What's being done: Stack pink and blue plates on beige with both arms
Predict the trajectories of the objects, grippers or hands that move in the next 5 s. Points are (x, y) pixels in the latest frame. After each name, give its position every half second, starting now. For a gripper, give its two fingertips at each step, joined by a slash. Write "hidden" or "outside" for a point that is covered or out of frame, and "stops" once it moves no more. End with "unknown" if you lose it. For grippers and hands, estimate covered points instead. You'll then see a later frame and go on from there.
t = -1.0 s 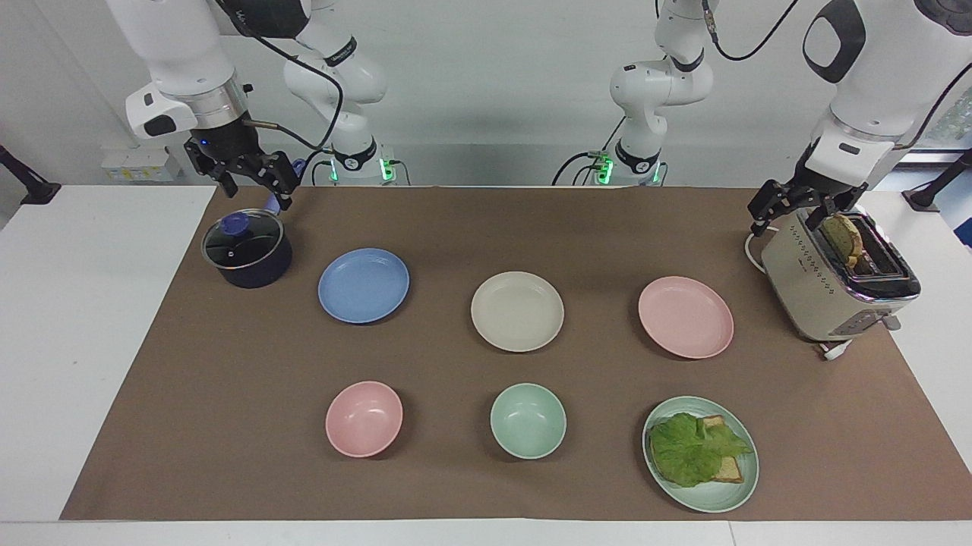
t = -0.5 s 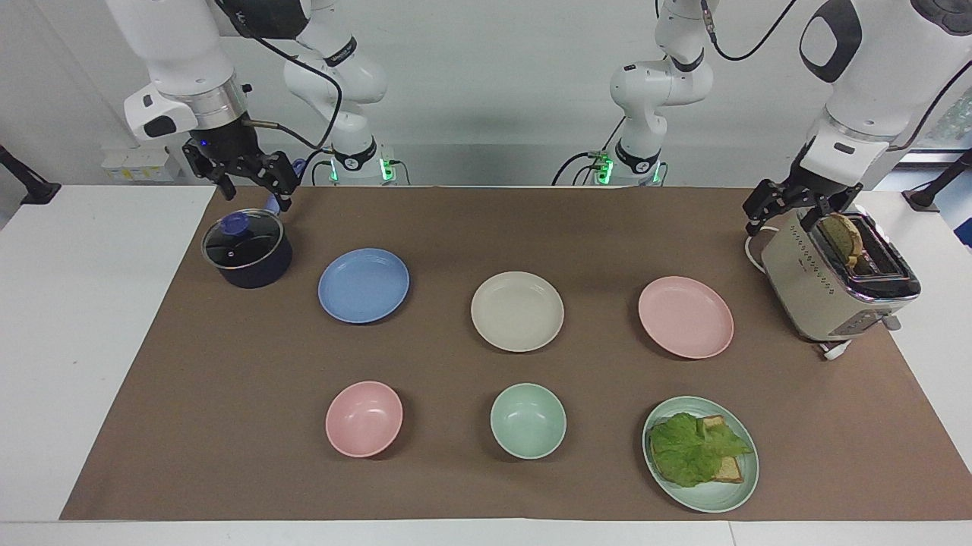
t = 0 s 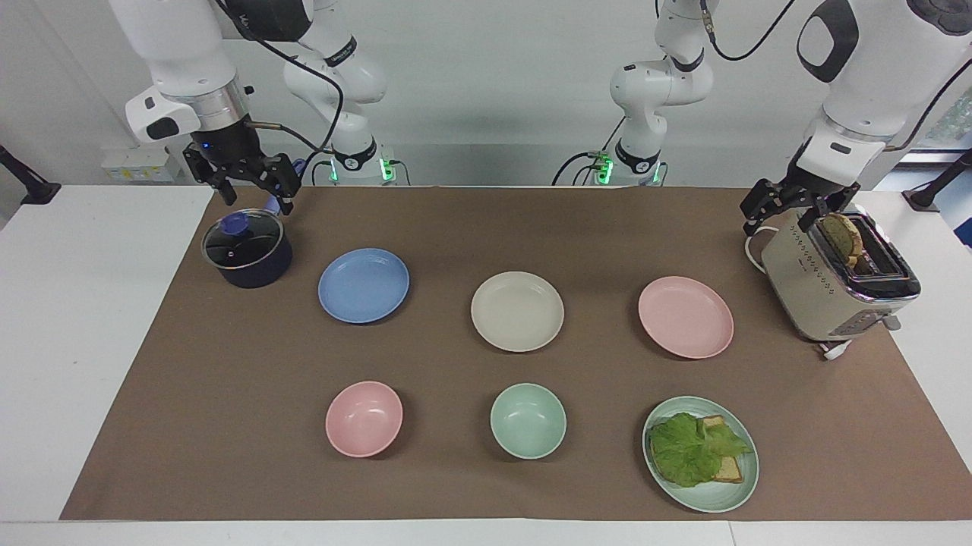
pink plate: (685, 317) (685, 317) (685, 317) (685, 317) (684, 315) (680, 306) (666, 296) (633, 293) (543, 298) (519, 308) (518, 309)
robot's left gripper: (748, 231)/(799, 227) (733, 257)/(777, 251) (703, 300)/(740, 293) (702, 297)/(736, 289) (710, 296)/(723, 292) (717, 293)/(719, 292) (724, 278)/(725, 277) (633, 268)/(635, 267) (568, 284)/(570, 283) (557, 291)/(573, 287) (630, 299)/(666, 286)
robot's right gripper: (238, 203)/(292, 212) (234, 203)/(287, 212) (239, 204)/(292, 212) (238, 204)/(291, 212) (236, 204)/(289, 213) (236, 204)/(289, 213) (236, 204)/(288, 213) (248, 244)/(298, 248) (286, 284)/(329, 284) (301, 292)/(332, 290) (316, 294)/(332, 292)

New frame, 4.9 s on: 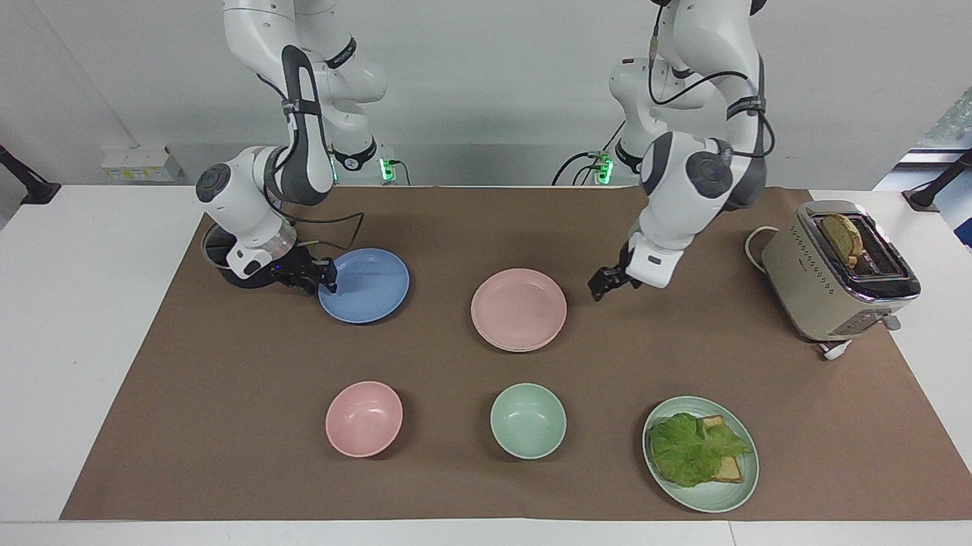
blue plate: (363, 285) (363, 285) (402, 288) (474, 299) (504, 302) (516, 307) stops
robot's left gripper: (597, 299)/(632, 287) (725, 282)/(768, 273) (779, 248)/(829, 242) (782, 234)/(834, 228) (783, 234)/(834, 228) (783, 234)/(834, 228) (782, 234)/(834, 228) (771, 234)/(824, 229) (756, 234)/(810, 230) stops
robot's right gripper: (313, 294)/(333, 292) (321, 291)/(323, 290) (354, 286)/(356, 286) (441, 297)/(443, 297) (470, 299)/(472, 299) (465, 299)/(482, 300) (443, 290)/(482, 290) (331, 266)/(374, 272) (252, 200)/(300, 207) (227, 189)/(281, 198) (232, 192)/(286, 200)

